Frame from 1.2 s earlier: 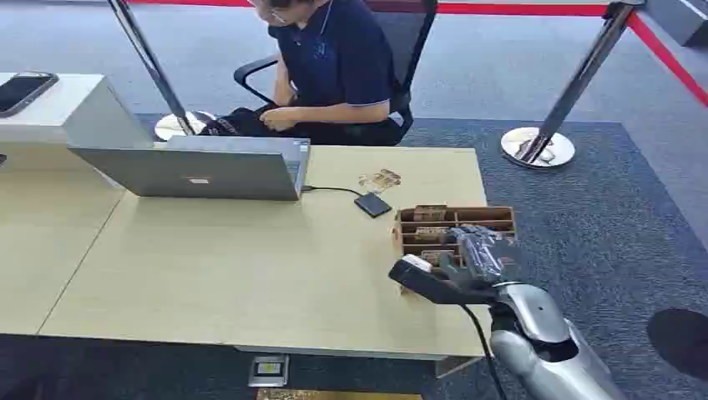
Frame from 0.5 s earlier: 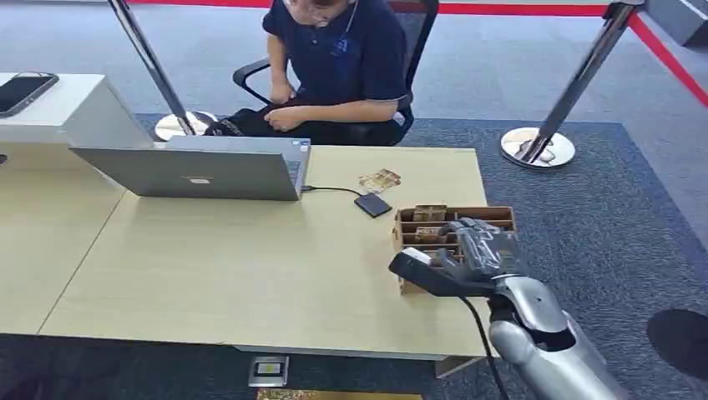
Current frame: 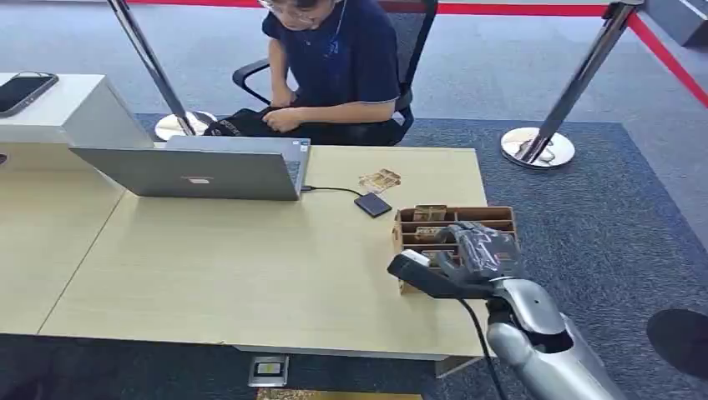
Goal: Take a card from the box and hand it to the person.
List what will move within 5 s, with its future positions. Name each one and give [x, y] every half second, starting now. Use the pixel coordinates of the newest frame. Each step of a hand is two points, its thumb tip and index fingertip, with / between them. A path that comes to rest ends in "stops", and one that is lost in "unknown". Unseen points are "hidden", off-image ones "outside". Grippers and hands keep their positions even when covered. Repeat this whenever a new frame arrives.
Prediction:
robot hand: [438, 255]/[438, 234] [436, 257]/[434, 240] [433, 265]/[430, 248] [433, 265]/[429, 251] [428, 259]/[426, 242] [426, 256]/[424, 236] [429, 256]/[427, 237] [431, 256]/[429, 238] [429, 257]/[430, 239] stops

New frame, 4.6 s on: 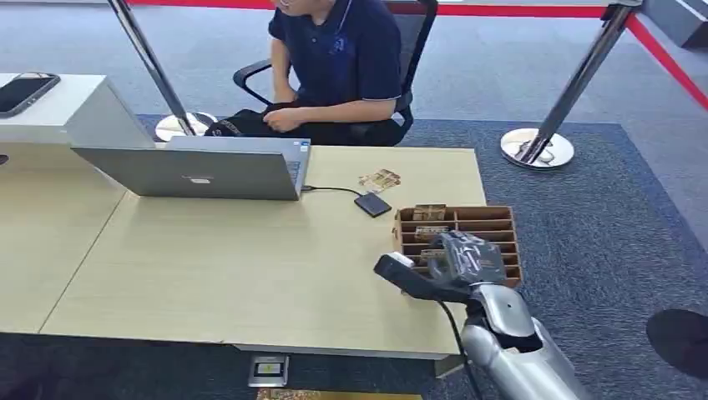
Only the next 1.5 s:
brown patterned card: [437, 259] [438, 254] [438, 248] [438, 239]
robot hand: [431, 261]/[430, 244] [433, 258]/[432, 245] [435, 253]/[434, 242] [438, 242]/[437, 231]
human hand on the left: [294, 97]/[288, 104] [282, 102]/[276, 109] [273, 106]/[268, 113] [277, 104]/[271, 112]

